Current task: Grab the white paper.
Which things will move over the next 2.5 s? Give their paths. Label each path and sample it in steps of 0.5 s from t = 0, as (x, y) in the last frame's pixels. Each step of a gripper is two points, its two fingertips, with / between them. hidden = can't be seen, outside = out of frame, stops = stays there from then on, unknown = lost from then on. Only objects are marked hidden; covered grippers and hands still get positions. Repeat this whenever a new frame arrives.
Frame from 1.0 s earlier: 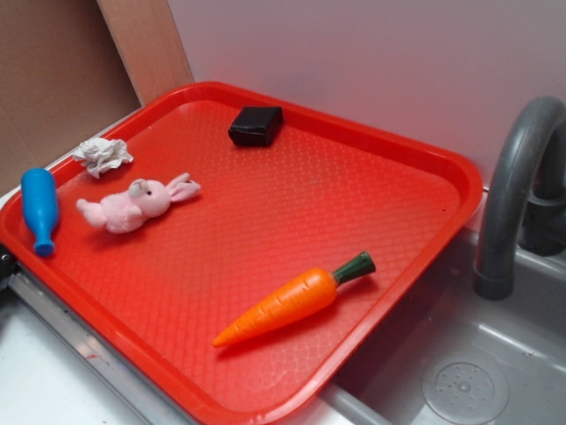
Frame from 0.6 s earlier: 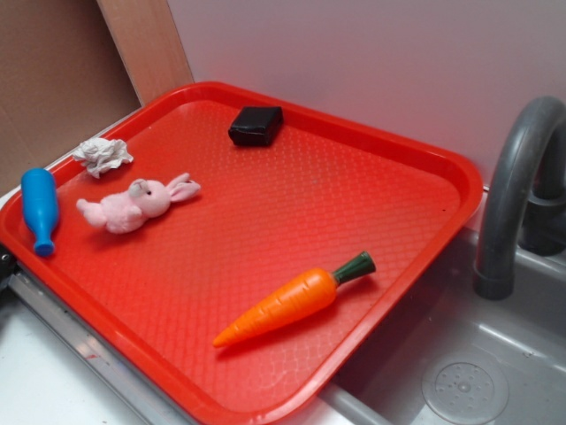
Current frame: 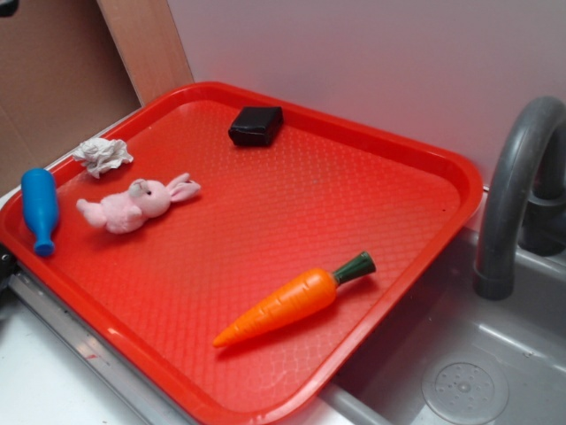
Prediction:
robot's right gripper: outside (2, 33)/(42, 33) (36, 73)/(79, 75) (72, 122)/(112, 125) (76, 163)/(117, 170) (84, 164)/(116, 169)

